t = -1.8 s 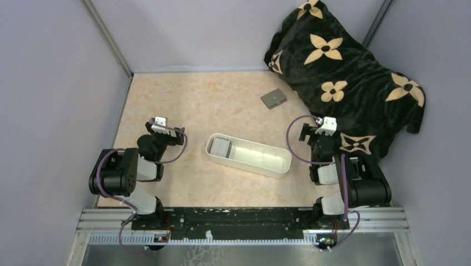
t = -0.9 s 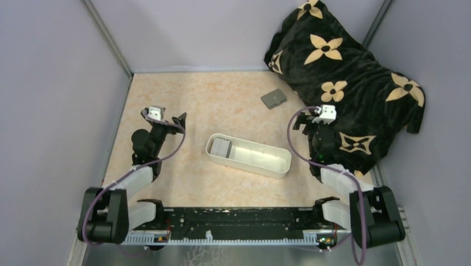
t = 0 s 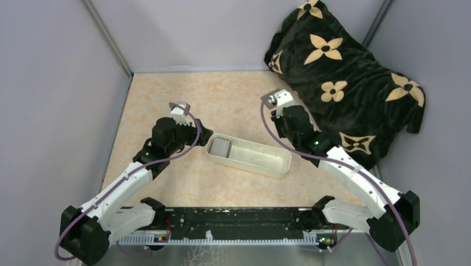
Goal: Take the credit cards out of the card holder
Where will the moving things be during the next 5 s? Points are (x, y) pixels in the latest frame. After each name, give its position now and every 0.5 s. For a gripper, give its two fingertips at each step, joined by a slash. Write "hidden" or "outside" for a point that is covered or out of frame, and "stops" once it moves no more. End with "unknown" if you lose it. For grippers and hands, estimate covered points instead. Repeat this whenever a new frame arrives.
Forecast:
grey card holder: (274, 98) (274, 98) (274, 98) (274, 98) (273, 99) (284, 117) (294, 142) (296, 148) (296, 148) (296, 148) hidden
robot's left gripper: (199, 129)/(212, 131) (198, 131)/(211, 133) (196, 126)/(214, 127) (190, 129)/(209, 130) (188, 133)/(207, 133) (188, 133)/(207, 134) (192, 136)/(210, 138) (200, 138)/(216, 141) (200, 140)/(216, 142) (196, 142)/(213, 143) (190, 141)/(208, 142)
robot's right gripper: (278, 121)/(281, 120) (286, 119)/(291, 117) (277, 94)/(298, 92) (260, 89)/(277, 87) (260, 94)/(277, 92) (272, 112)/(288, 110) (284, 138)/(302, 140) (296, 127)/(300, 127) (288, 157)/(298, 158) (282, 159)/(289, 160) (277, 158)/(283, 158)

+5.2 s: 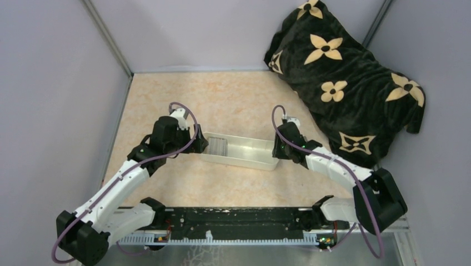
long white tray: (239, 151) (227, 145) (221, 141) stops
stack of cards: (216, 146) (206, 144) (200, 143) stops
robot's left gripper: (189, 141)/(207, 142) (187, 142)/(205, 143) (185, 142)/(203, 143) (182, 140)/(200, 140) (170, 143)/(190, 137) (166, 153)/(183, 144) (170, 153)/(185, 143) (170, 151)/(185, 141) (170, 152)/(185, 142) (171, 152)/(186, 142) (171, 146)/(187, 137)
robot's right gripper: (273, 152)/(278, 153) (262, 137)/(266, 137) (251, 125)/(254, 125) (244, 119)/(255, 119) (227, 122)/(229, 121) (220, 135)/(220, 135) (211, 140)/(211, 140) (203, 142)/(203, 141) (204, 140)/(204, 140) (210, 134)/(210, 134) (209, 138)/(210, 138)

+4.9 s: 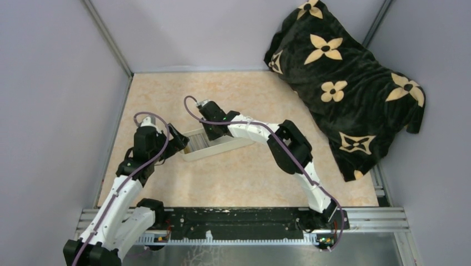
stack of cards: (198, 142) (197, 142) (197, 143) (197, 143) (197, 142) (195, 142) (192, 144) (188, 146) (188, 146) (186, 146) hidden
robot's left gripper: (172, 147)/(187, 138) (171, 146)/(187, 137) (170, 146)/(186, 137) (170, 146)/(186, 138) (170, 146)/(186, 138) (171, 151)/(187, 142) (171, 150)/(186, 142) (171, 151)/(187, 142) (171, 151)/(187, 143) (166, 146)/(181, 138) (198, 142)/(211, 140)
robot's right gripper: (210, 137)/(210, 137) (200, 135)/(200, 135) (201, 136)/(201, 136) (215, 131)/(215, 131) (211, 137)/(211, 137) (200, 135)/(200, 135) (195, 139)/(195, 139) (193, 142)/(193, 142) (194, 141)/(195, 141) (208, 123)/(209, 122) (274, 115)/(287, 117)

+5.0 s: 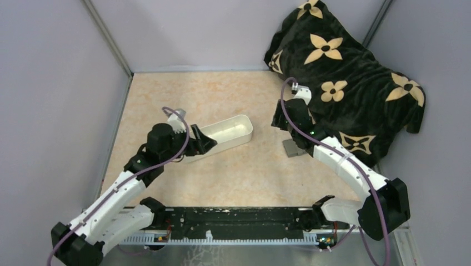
grey card holder: (296, 148) (296, 148) (296, 148) (296, 148) (296, 148) (296, 148) (296, 148) (290, 145) (261, 152) (248, 164) (247, 164)
long white tray: (213, 137) (213, 137) (212, 137) (210, 132) (206, 126) stops
robot's left gripper: (203, 143)/(216, 142) (223, 165)/(237, 168) (212, 163)/(228, 163) (208, 154)/(223, 153) (207, 147)/(222, 145) (219, 145)/(235, 147) (237, 145)/(253, 151) (229, 144)/(245, 150) (226, 146)/(243, 151) (227, 151)/(243, 155) (231, 157)/(231, 157)
robot's right gripper: (274, 116)/(287, 118) (272, 127)/(284, 129) (269, 129)/(281, 131) (269, 130)/(281, 132) (268, 132)/(280, 133) (276, 128)/(288, 130) (304, 133)/(315, 138) (299, 141)/(302, 142) (267, 145)/(269, 145) (252, 155)/(258, 152) (245, 162)/(254, 158)

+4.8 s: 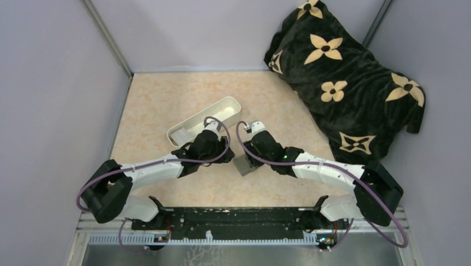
robot's left gripper: (226, 154)/(234, 154) (235, 158)/(235, 158) (239, 162)/(239, 162) (237, 166)/(237, 166) (235, 168)/(235, 168) (238, 160)/(238, 160) (240, 158)/(240, 158) (247, 153)/(247, 153) (248, 157)/(248, 157) (254, 163)/(254, 163) (258, 174)/(258, 174)
robot's right gripper: (247, 157)/(256, 153) (247, 162)/(256, 157) (246, 161)/(255, 157) (245, 162)/(254, 158) (247, 161)/(248, 160) (247, 161)/(247, 161) (250, 161)/(250, 161) (256, 168)/(259, 167) (262, 172)/(267, 170) (270, 172)/(270, 172) (266, 166)/(266, 166)

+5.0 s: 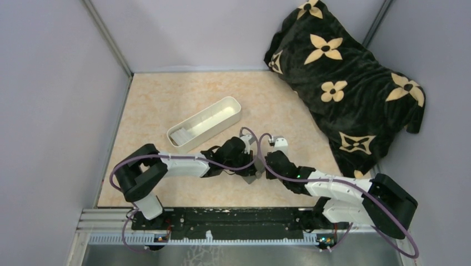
grey card holder: (252, 170) (253, 169) (252, 169) (251, 168) (245, 167) (242, 166) stops
robot's left gripper: (258, 173)/(258, 173) (263, 184)/(263, 184) (266, 178)/(266, 178) (243, 160)/(257, 164) (222, 169)/(237, 170) (217, 166)/(231, 167) (212, 164)/(230, 163) (212, 164)/(230, 164) (215, 167)/(233, 167) (225, 160)/(243, 163) (232, 147)/(252, 149)
robot's right gripper: (266, 166)/(266, 166) (267, 162)/(268, 162) (270, 162)/(270, 162) (265, 171)/(265, 171) (254, 159)/(254, 159) (243, 150)/(243, 150) (241, 162)/(241, 162) (253, 164)/(253, 164) (262, 165)/(262, 165) (258, 164)/(258, 164) (257, 165)/(257, 165)

